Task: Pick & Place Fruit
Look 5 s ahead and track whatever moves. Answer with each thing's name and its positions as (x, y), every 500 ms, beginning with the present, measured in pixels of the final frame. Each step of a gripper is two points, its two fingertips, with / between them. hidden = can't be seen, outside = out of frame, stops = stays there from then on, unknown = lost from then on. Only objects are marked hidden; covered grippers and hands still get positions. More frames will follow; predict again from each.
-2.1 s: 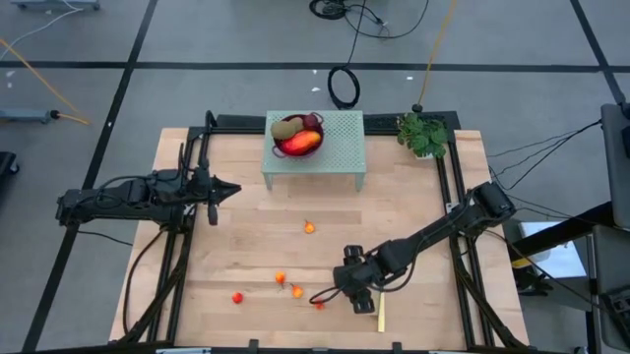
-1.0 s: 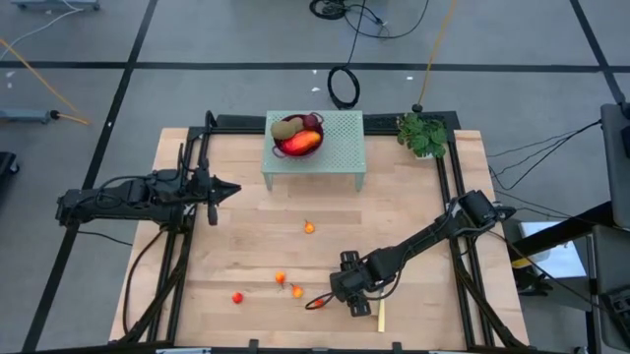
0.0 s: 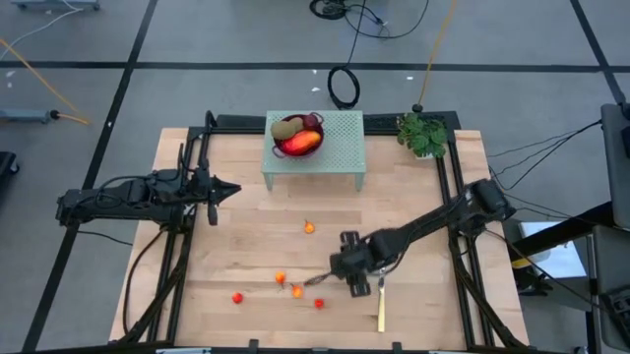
dark red apple: hidden (316, 172) (314, 147) (315, 135) (316, 125) (314, 125) (312, 132) (310, 138) (309, 141) stops
robot's right gripper: (343, 276)/(341, 263) (316, 205)/(318, 191) (307, 150)/(313, 136) (309, 135)/(316, 123) (311, 126)/(318, 113) (310, 126)/(317, 114) (298, 133)/(303, 120) (302, 140)/(306, 128) (301, 142)/(305, 127) (297, 134)/(302, 119) (301, 132)/(306, 117)

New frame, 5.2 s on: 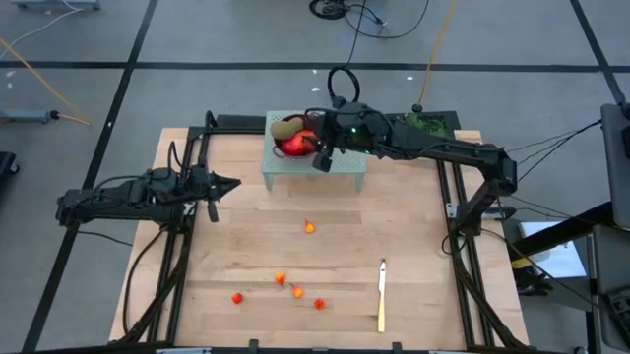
robot's left gripper: (242, 181)/(242, 182) (242, 183)/(243, 184) (243, 186)/(243, 188) (244, 184)/(244, 186) (258, 184)/(258, 185) (272, 200)/(272, 200) (283, 225)/(283, 225) (261, 264)/(261, 264) (238, 275)/(238, 275) (231, 275)/(240, 287) (227, 270)/(240, 295)
robot's right gripper: (305, 133)/(309, 122) (316, 135)/(316, 134) (331, 164)/(331, 164) (368, 182)/(368, 182) (412, 192)/(412, 192) (435, 193)/(435, 193) (429, 201)/(429, 201) (423, 203)/(423, 203) stops

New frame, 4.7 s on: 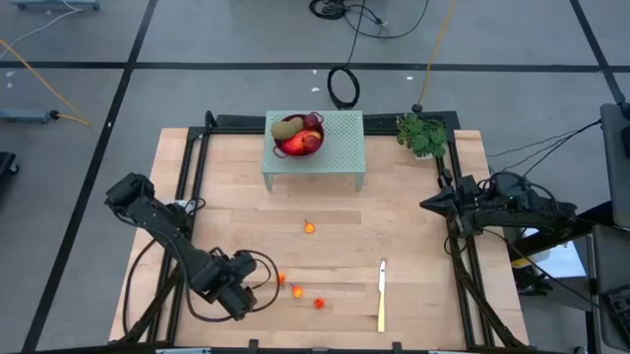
red cherry: hidden hidden (237, 298) (237, 298) (237, 298) (237, 298) (237, 298) (248, 284) (259, 266) (272, 237) (286, 207)
robot's left gripper: (229, 271)/(242, 290) (226, 270)/(236, 297) (231, 274)/(235, 302) (234, 280)/(237, 307) (237, 283)/(240, 310) (237, 286)/(239, 312) (237, 292)/(239, 306) (242, 293)/(243, 297) (268, 263)/(269, 265) (288, 246)/(289, 249) (299, 236)/(300, 240)

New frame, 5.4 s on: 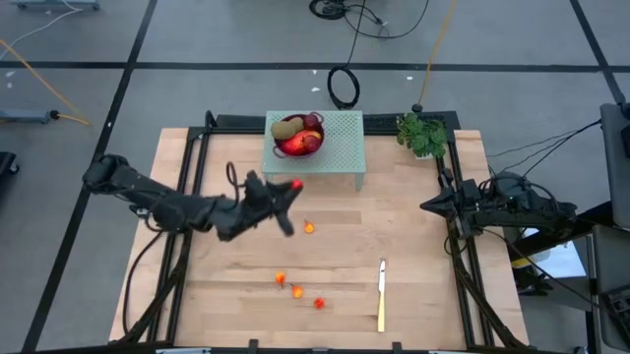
red cherry: (296, 184) (286, 127) (281, 107) (291, 109) hidden hidden hidden hidden (300, 129) stops
robot's left gripper: (300, 182)/(303, 185) (290, 124)/(293, 127) (283, 105)/(286, 107) (295, 110)/(297, 112) (306, 120)/(308, 122) (300, 123)/(303, 127) (300, 121)/(305, 128) (301, 117)/(307, 126) (308, 122)/(314, 133) (305, 176)/(310, 188) (293, 225)/(300, 236)

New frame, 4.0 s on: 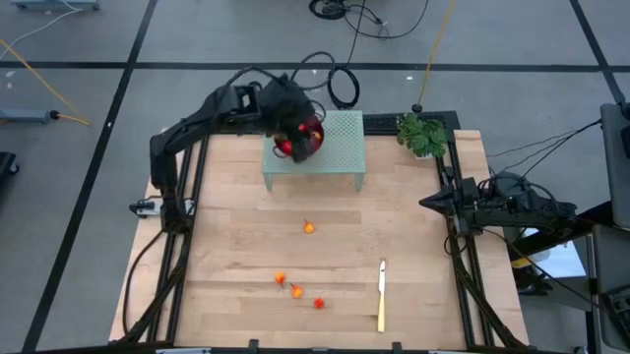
robot's left gripper: (308, 122)/(314, 133) (305, 176)/(310, 188) (293, 225)/(300, 236) (274, 265)/(283, 274) (273, 278)/(285, 282) (276, 280)/(288, 281) (274, 277)/(286, 277) (272, 277)/(290, 278) (272, 281)/(289, 281) (275, 275)/(285, 276) (278, 271)/(283, 272)

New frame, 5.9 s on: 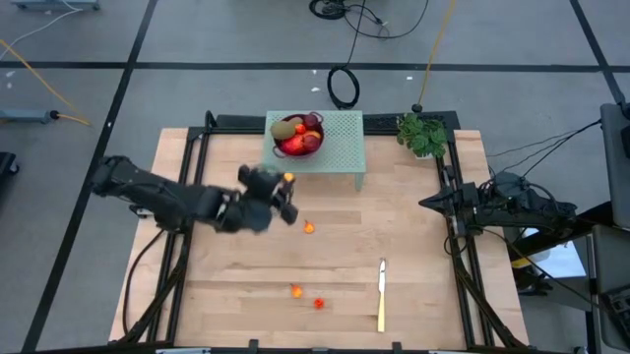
orange cherry: (287, 177) (291, 154) (295, 130) (297, 116) hidden hidden hidden hidden hidden (301, 149) hidden
robot's left gripper: (289, 174)/(294, 178) (302, 125)/(306, 129) (295, 115)/(300, 119) (301, 123)/(306, 127) (295, 130)/(300, 134) (293, 130)/(299, 135) (294, 131)/(300, 137) (293, 129)/(302, 138) (297, 125)/(306, 134) (307, 136)/(316, 146) (310, 176)/(321, 183)

